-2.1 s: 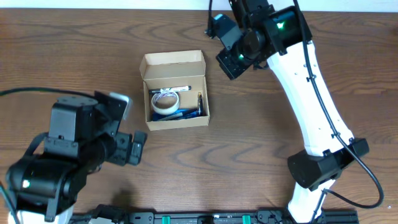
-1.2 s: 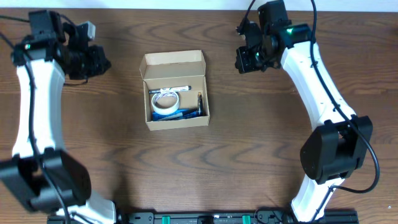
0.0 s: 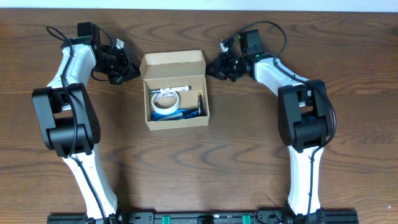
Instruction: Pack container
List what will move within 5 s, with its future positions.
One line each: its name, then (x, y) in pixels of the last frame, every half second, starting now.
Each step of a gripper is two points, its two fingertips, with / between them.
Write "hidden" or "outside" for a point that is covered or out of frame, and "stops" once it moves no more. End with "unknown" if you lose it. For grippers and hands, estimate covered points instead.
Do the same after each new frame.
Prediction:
cardboard box with hinged lid: (175, 90) (175, 83) (176, 78) (181, 80) (182, 85) (179, 95) stops
robot's left gripper: (143, 71)/(143, 71) (147, 65)/(147, 64) (146, 47)/(146, 47) (147, 35)/(147, 35) (144, 40)/(145, 40) (149, 63)/(150, 63) (144, 81)/(145, 81) (147, 93)/(147, 93) (150, 105)/(151, 105) (150, 105)/(151, 105) (142, 96)/(142, 96)
robot's right gripper: (203, 71)/(203, 71) (198, 63)/(198, 63) (197, 47)/(197, 47) (200, 42)/(200, 42) (204, 48)/(204, 48) (200, 69)/(200, 69) (205, 78)/(205, 78) (205, 99)/(205, 99) (205, 107)/(205, 107) (203, 113)/(203, 113) (216, 98)/(216, 98)

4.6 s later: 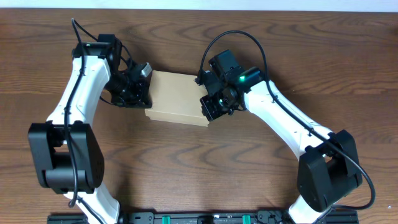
robot's left gripper: (150, 104)/(151, 104) (138, 100)/(139, 100) (137, 171)/(137, 171) (123, 186)/(153, 200) (123, 188)/(153, 201) (105, 145)/(140, 155) (103, 130)/(134, 130) (98, 134)/(128, 130) stops
robot's right gripper: (204, 113)/(204, 113) (221, 96)/(221, 96) (235, 148)/(235, 148) (232, 172)/(260, 157) (232, 172)/(261, 158) (232, 172)/(261, 158) (232, 172)/(261, 158) (232, 172)/(261, 158) (232, 172)/(261, 158) (232, 172)/(261, 158) (234, 168)/(263, 153)

